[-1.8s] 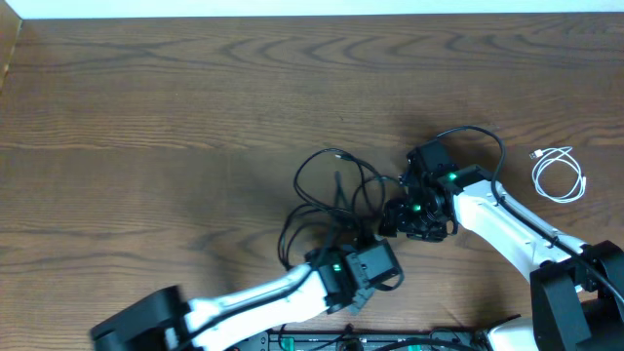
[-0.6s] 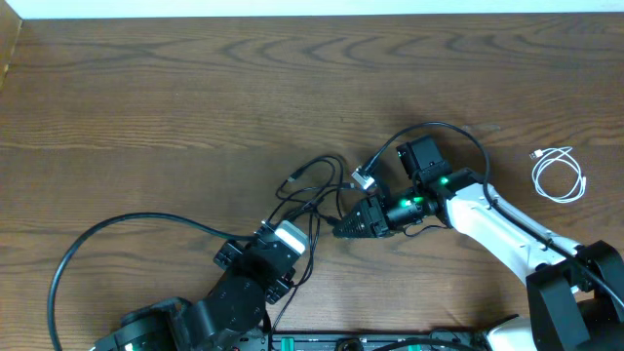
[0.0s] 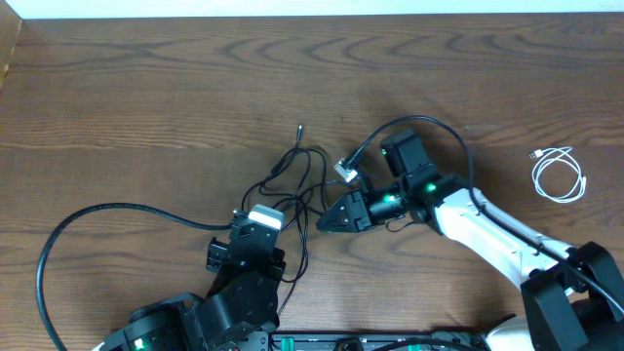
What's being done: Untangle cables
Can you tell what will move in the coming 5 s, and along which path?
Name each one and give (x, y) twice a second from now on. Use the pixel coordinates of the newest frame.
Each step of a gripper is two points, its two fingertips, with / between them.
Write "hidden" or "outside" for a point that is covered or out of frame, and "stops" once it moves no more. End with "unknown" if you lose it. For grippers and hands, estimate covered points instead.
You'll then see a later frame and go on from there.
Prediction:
long black cable: (288, 214) (288, 214) (288, 214) (288, 214) (308, 220) (339, 229) (348, 229) stops
short black cable: (293, 183) (291, 183) (289, 182) (286, 181) (308, 188) (344, 200) (357, 196) (362, 195) stops
left gripper: (243, 255)/(249, 256) (243, 255)/(249, 256) (242, 255)/(248, 256) (236, 258)/(242, 259) (216, 254)/(223, 254) (190, 246)/(197, 245) (290, 227)/(292, 229) (340, 208)/(340, 212) (358, 190)/(358, 194) (371, 181)/(371, 187) (375, 188)/(374, 197)
right gripper: (316, 224)/(317, 228) (300, 226)/(301, 230) (301, 219)/(303, 226) (313, 213)/(316, 229) (348, 203)/(350, 218) (394, 189)/(394, 195) (399, 195)/(399, 201) stops

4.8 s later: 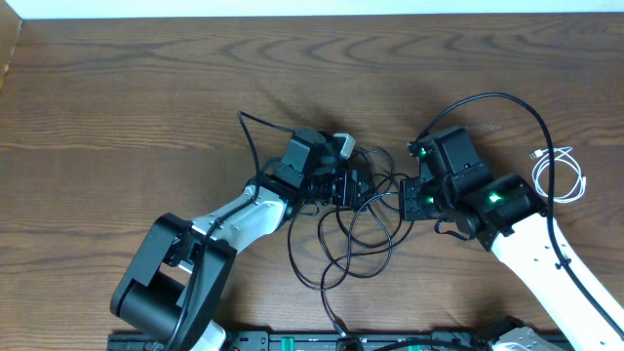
long black cable: (351, 229) (353, 232) (348, 225) (330, 203) (310, 203) (324, 203) (304, 221) (311, 222) (333, 216) (341, 214) (342, 215)
short black cable: (362, 195) (365, 199) (357, 192) (333, 164) (270, 161) (277, 185) (280, 206) (287, 216) stops
left gripper: (375, 185)/(374, 193) (375, 191)/(372, 202) (352, 176)/(351, 181) (309, 121)/(311, 126) (186, 132)/(190, 135) (212, 150)/(214, 154) (229, 168)/(231, 172) (263, 171)/(264, 175) (282, 178)/(283, 184) (285, 182)/(286, 188) (277, 183)/(278, 188)
right gripper: (401, 197)/(401, 203) (401, 197)/(401, 203) (401, 197)/(401, 203) (401, 197)/(401, 203) (432, 169)/(432, 175) (477, 164)/(477, 170) (445, 146)/(445, 151) (426, 153)/(426, 158) (402, 161)/(405, 174) (374, 171)/(377, 187) (340, 189)/(345, 206)

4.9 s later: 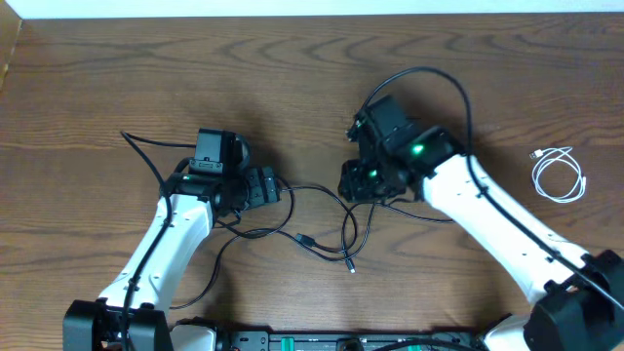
short black cable: (291, 217) (291, 217) (291, 217) (292, 217) (294, 215) (294, 215) (293, 215) (293, 214) (289, 209) (287, 206) (304, 175)
left gripper: (279, 182)/(280, 188) (268, 184)/(269, 189) (268, 184)/(269, 189) (268, 184)/(269, 189) (268, 184)/(269, 189) (268, 184)/(269, 189) (268, 184)/(269, 189) (260, 181)/(262, 186) (228, 178)/(231, 182) (212, 178)/(215, 182) (212, 178)/(215, 182)
right gripper: (341, 182)/(346, 198) (334, 216)/(338, 237) (332, 224)/(335, 240) (326, 216)/(328, 227) (318, 202)/(320, 210) (307, 208)/(310, 217) (297, 215)/(300, 223) (279, 220)/(282, 228) (263, 222)/(266, 229) (267, 217)/(270, 223) (296, 183)/(298, 188)

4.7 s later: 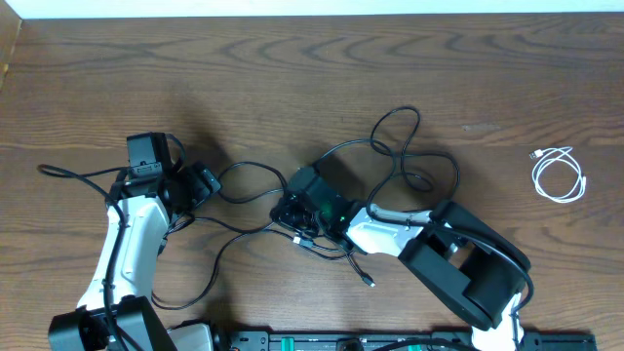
short black cable: (287, 206) (315, 154) (343, 102) (388, 63) (497, 78) (567, 107) (589, 150) (576, 144) stops
left gripper: (212, 178)/(215, 182) (212, 178)/(215, 182) (212, 178)/(215, 182) (212, 178)/(215, 182) (212, 178)/(215, 182) (212, 178)/(215, 182) (212, 178)/(215, 182) (212, 178)/(215, 182) (212, 178)/(215, 182) (210, 178)/(216, 188) (208, 179)/(220, 198)
right gripper: (271, 214)/(274, 218) (312, 163)/(315, 168) (353, 113)/(355, 117) (407, 73)/(408, 78) (509, 77)/(510, 83) (575, 104)/(576, 109) outside (574, 124)/(576, 130) (458, 130)/(461, 138) (398, 188)/(417, 204) (395, 175)/(417, 196)

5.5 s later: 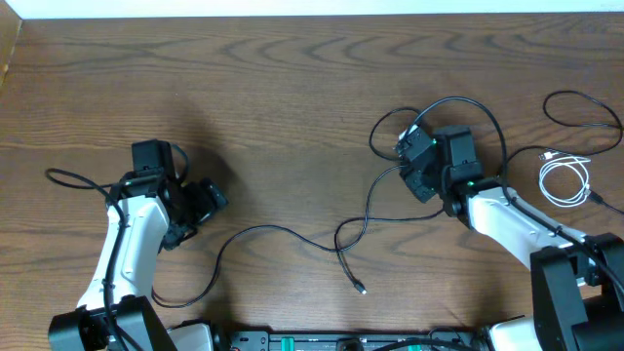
left gripper: (210, 182)/(224, 204) (202, 172)/(218, 190) (199, 213)/(191, 249) (197, 234)/(184, 287) (198, 233)/(193, 291) (203, 240)/(201, 292) (206, 247)/(203, 290) (209, 253)/(206, 288) (208, 250)/(206, 262) (210, 226)/(211, 231) (240, 203)/(241, 208)
right gripper: (402, 173)/(424, 200) (402, 180)/(409, 198) (398, 186)/(401, 194) (397, 188)/(398, 193) (397, 188)/(398, 193) (397, 188)/(398, 193) (397, 188)/(398, 193) (397, 188)/(398, 193) (397, 188)/(398, 193) (392, 187)/(393, 191) (372, 185)/(373, 190)

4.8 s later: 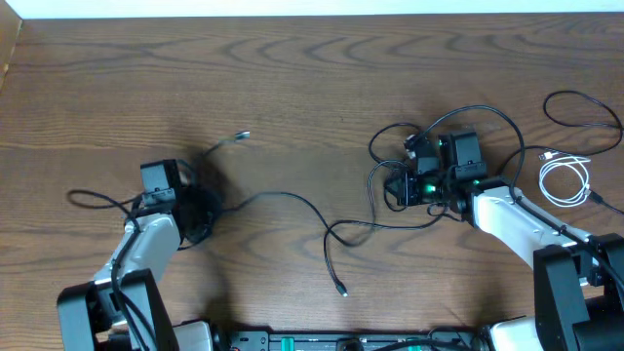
long black cable: (341, 198) (359, 209) (351, 230) (341, 244) (336, 246) (330, 246) (328, 246) (319, 253) (319, 260) (333, 235) (348, 165)
left gripper: (217, 203)/(218, 208) (275, 204)/(276, 208) (304, 215)/(304, 219) (309, 215)/(309, 219) (316, 219)/(316, 223) (317, 218)/(317, 222) (311, 214)/(311, 218) (314, 202)/(307, 217) (294, 183)/(284, 210) (245, 165)/(245, 194) (205, 159)/(224, 176)
right gripper: (384, 184)/(385, 189) (355, 186)/(356, 191) (331, 209)/(333, 214) (318, 226)/(320, 231) (313, 232)/(316, 237) (313, 238)/(315, 243) (306, 243)/(308, 248) (309, 235)/(312, 240) (318, 231)/(321, 236) (333, 209)/(337, 214) (345, 150)/(349, 155)

